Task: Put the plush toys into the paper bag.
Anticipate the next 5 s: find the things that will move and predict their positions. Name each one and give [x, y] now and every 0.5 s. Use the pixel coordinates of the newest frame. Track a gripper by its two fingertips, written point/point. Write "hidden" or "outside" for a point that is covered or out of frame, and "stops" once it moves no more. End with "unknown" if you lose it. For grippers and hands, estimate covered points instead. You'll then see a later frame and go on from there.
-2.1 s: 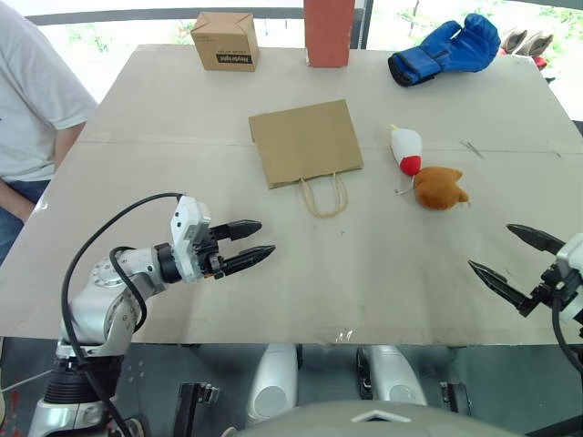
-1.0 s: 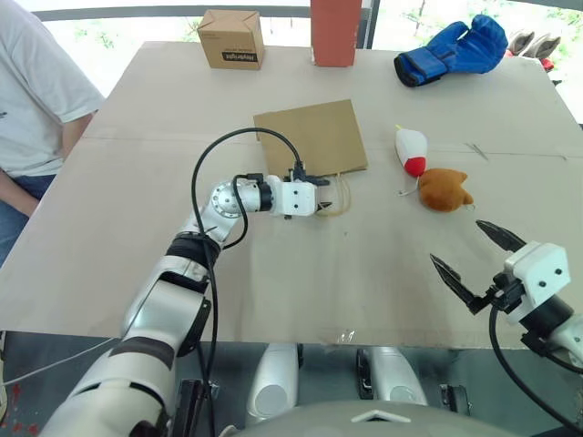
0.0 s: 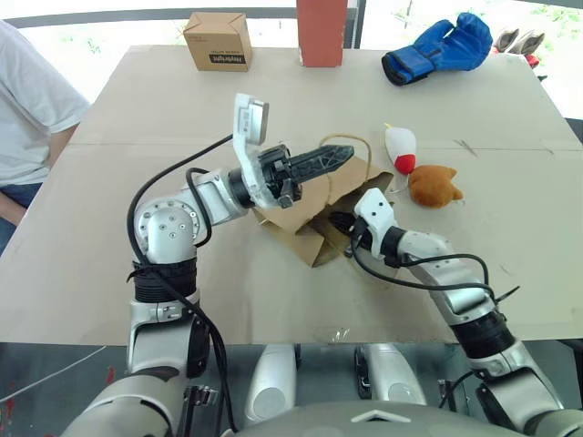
brown paper bag: [322, 208] [316, 199] [322, 193] [331, 187] [330, 186] [333, 190] [335, 189] [327, 186] [314, 189] [310, 185] [295, 164]
brown plush toy: [439, 188] [439, 188] [439, 188] [438, 187] [449, 173] [448, 152] [378, 181] [349, 191] [330, 190] [324, 189] [312, 167]
white and red plush toy: [406, 150] [406, 150] [406, 150] [406, 150] [406, 150] [406, 150] [406, 150] [406, 150] [406, 150] [406, 150] [403, 137]
left gripper: [352, 148]/[354, 151] [308, 98]/[311, 102] [313, 105]/[316, 109] [328, 100]/[331, 103] [338, 99]/[340, 102] [350, 102]/[353, 105] [360, 101]/[363, 103] [353, 111]/[355, 114] [334, 114]/[336, 117] [302, 104]/[305, 106] [294, 90]/[298, 92]
right gripper: [331, 214]/[328, 218] [333, 212]/[327, 222] [391, 177]/[368, 199] [459, 150]/[428, 174] [451, 166]/[444, 180] [455, 154]/[449, 163] [388, 182]/[383, 191] [356, 185]/[349, 203] [345, 168]/[332, 195] [434, 120]/[412, 130] [410, 137]/[402, 153]

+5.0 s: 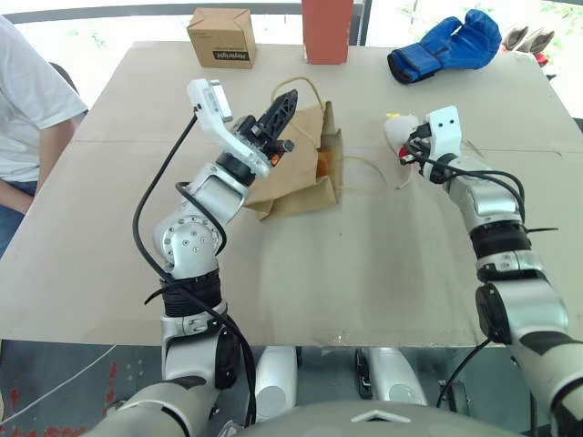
brown paper bag: [295, 164] [294, 171] [298, 178] [303, 180] [306, 177] [313, 178] [310, 185] [305, 190] [316, 177] [326, 169] [329, 172]
brown plush toy: [312, 167] hidden hidden hidden [318, 179] [315, 185] [316, 188] [313, 192] [330, 178] [345, 169] [350, 169]
white and red plush toy: [403, 137] [370, 155] [322, 185] [312, 191] [305, 193] [298, 198] [298, 205] [290, 208] [302, 196] [316, 186] [322, 181]
left gripper: [294, 90]/[298, 92] [318, 92]/[322, 96] [349, 98]/[352, 102] [354, 109]/[357, 113] [345, 109]/[347, 113] [319, 117]/[322, 121] [313, 102]/[317, 106] [302, 86]/[305, 90] [282, 91]/[285, 95] [268, 106]/[273, 113] [261, 123]/[271, 134]
right gripper: [410, 137]/[402, 153] [383, 162]/[378, 172] [337, 187]/[333, 199] [322, 185]/[317, 197] [323, 174]/[314, 209] [336, 192]/[325, 237] [370, 203]/[350, 231] [360, 225]/[347, 234] [354, 184]/[350, 188] [385, 154]/[373, 168] [430, 153]/[405, 184]

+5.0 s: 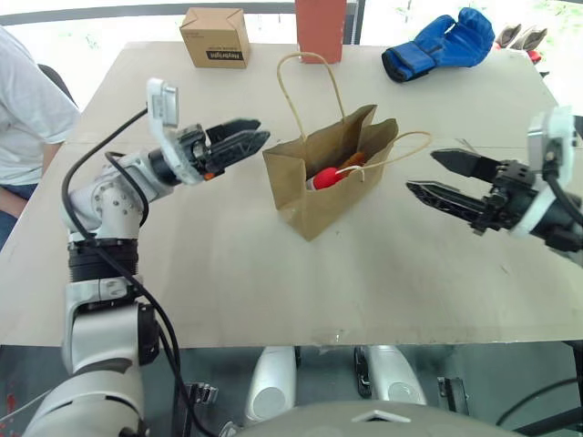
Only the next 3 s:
brown paper bag: [329, 172] [329, 172] [330, 159] [334, 156] [343, 162] [347, 178] [345, 185]
brown plush toy: [350, 169] [350, 169] hidden [351, 153] hidden hidden hidden
white and red plush toy: [322, 181] [322, 181] [320, 161] [323, 158] hidden hidden hidden
left gripper: [261, 123]/[271, 134] [271, 156]/[280, 168] [291, 162]/[305, 181] [303, 157]/[324, 170] [307, 154]/[314, 158] [302, 160]/[308, 173] [269, 180]/[278, 202]
right gripper: [430, 153]/[405, 184] [359, 208]/[355, 214] [325, 191]/[321, 196] [328, 190]/[324, 196] [383, 191]/[365, 215] [448, 198]/[411, 238] [475, 212]/[436, 251]

